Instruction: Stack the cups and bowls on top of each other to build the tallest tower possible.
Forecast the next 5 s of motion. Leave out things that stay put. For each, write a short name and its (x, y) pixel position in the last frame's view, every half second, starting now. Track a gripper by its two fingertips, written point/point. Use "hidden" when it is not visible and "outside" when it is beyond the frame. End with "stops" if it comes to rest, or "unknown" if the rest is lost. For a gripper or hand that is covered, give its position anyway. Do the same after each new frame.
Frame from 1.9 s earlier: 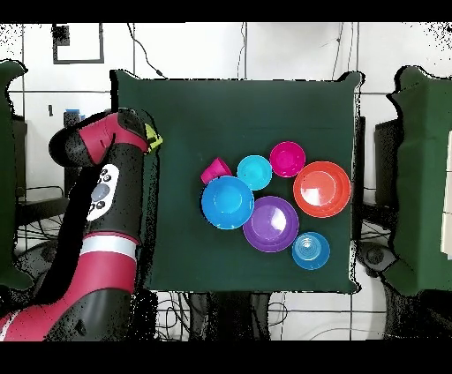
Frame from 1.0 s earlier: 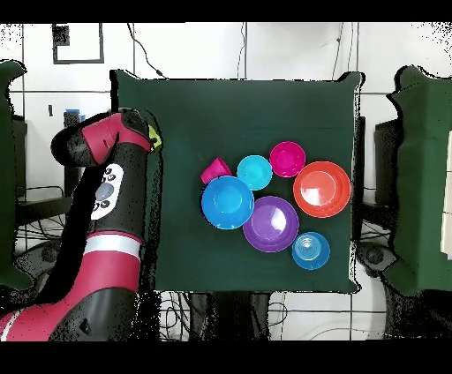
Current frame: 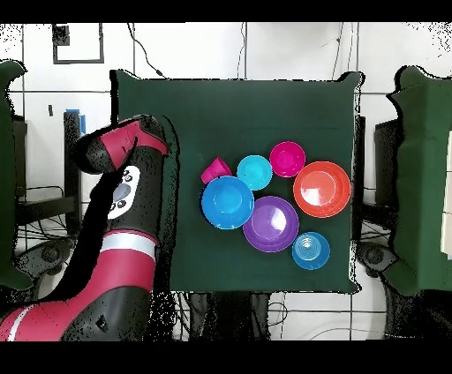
gripper: (158, 132)/(168, 139) (161, 134)/(171, 142) (156, 137)/(167, 144) (157, 135)/(168, 143) (173, 132)/(184, 140) (169, 128)/(180, 137) (162, 126)/(172, 135) (156, 125)/(167, 136) (139, 128)/(150, 137) (118, 134)/(130, 143) (105, 138)/(118, 146)

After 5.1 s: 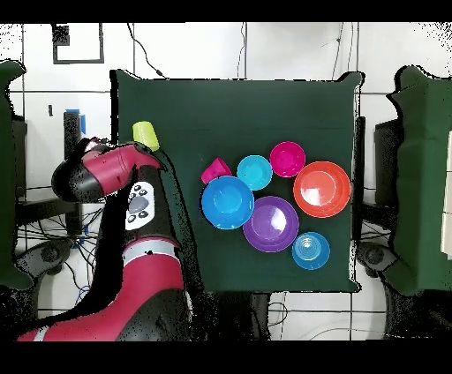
lime green cup: (145, 136) (145, 136) (146, 136) (148, 135) (150, 133) (151, 130) (150, 130) (152, 126) (153, 124) (154, 122) (155, 120)
gripper: (108, 141)/(121, 148) (126, 146)/(138, 153) (136, 146)/(148, 153) (139, 145)/(150, 152) (142, 142)/(153, 150) (144, 139)/(155, 146) (154, 142)/(154, 142) (151, 137)/(151, 137) (149, 134)/(154, 137) (150, 131)/(162, 138) (151, 131)/(163, 138)

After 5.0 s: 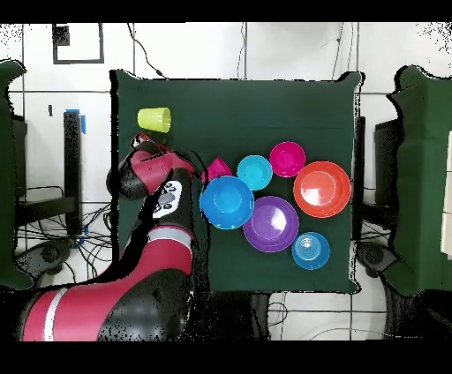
gripper: (151, 131)/(162, 138) (154, 134)/(165, 141) (160, 137)/(171, 145) (163, 136)/(173, 144) (161, 134)/(172, 142) (156, 137)/(167, 145) (152, 142)/(163, 149) (145, 144)/(157, 150) (138, 141)/(150, 147) (137, 138)/(149, 143) (146, 136)/(159, 140)

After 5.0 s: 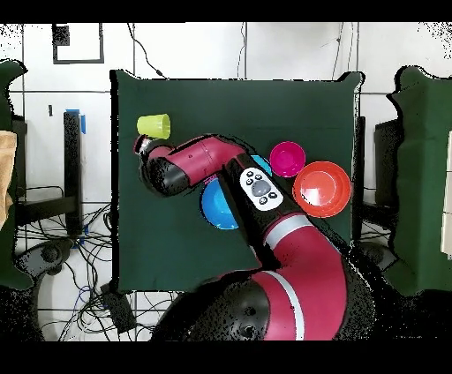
gripper: (147, 135)/(160, 140) (148, 136)/(161, 141) (150, 140)/(163, 145) (150, 146)/(163, 150) (148, 147)/(161, 151) (149, 144)/(162, 148) (151, 133)/(164, 138) (154, 123)/(167, 128) (155, 118)/(168, 123) (154, 121)/(166, 126) (153, 117)/(166, 123)

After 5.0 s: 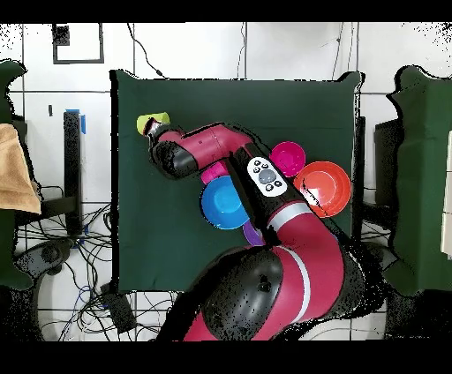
lime green cup: (153, 125) (153, 123) (152, 129) (154, 130) (157, 130) (159, 129) (164, 128) (167, 128) (168, 126) (170, 126) (173, 124)
gripper: (154, 118)/(166, 123) (152, 117)/(164, 122) (152, 118)/(152, 118) (152, 118)/(152, 118) (150, 119)/(150, 119) (147, 121)/(147, 121) (152, 120)/(152, 120) (154, 120)/(154, 120) (156, 119)/(156, 119) (159, 118)/(159, 118) (162, 115)/(162, 115)

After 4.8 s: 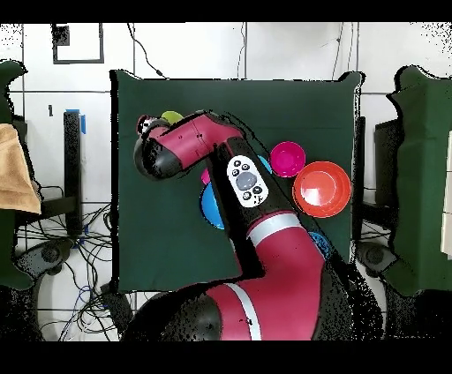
lime green cup: (172, 124) (175, 123) (178, 125) (180, 128) (181, 127) (183, 123) (187, 123) (193, 126) (195, 127) (200, 124) (204, 126)
tan towel: (12, 171) (12, 171) (12, 171) (14, 170) (17, 168) (15, 169) (68, 169) (79, 169) stops
gripper: (161, 117)/(161, 117) (163, 113)/(163, 113) (168, 118)/(168, 118) (170, 122)/(170, 122) (171, 120)/(171, 120) (172, 116)/(172, 116) (175, 115)/(175, 115) (182, 118)/(182, 118) (184, 119)/(184, 119) (189, 116)/(189, 116) (193, 116)/(193, 116)

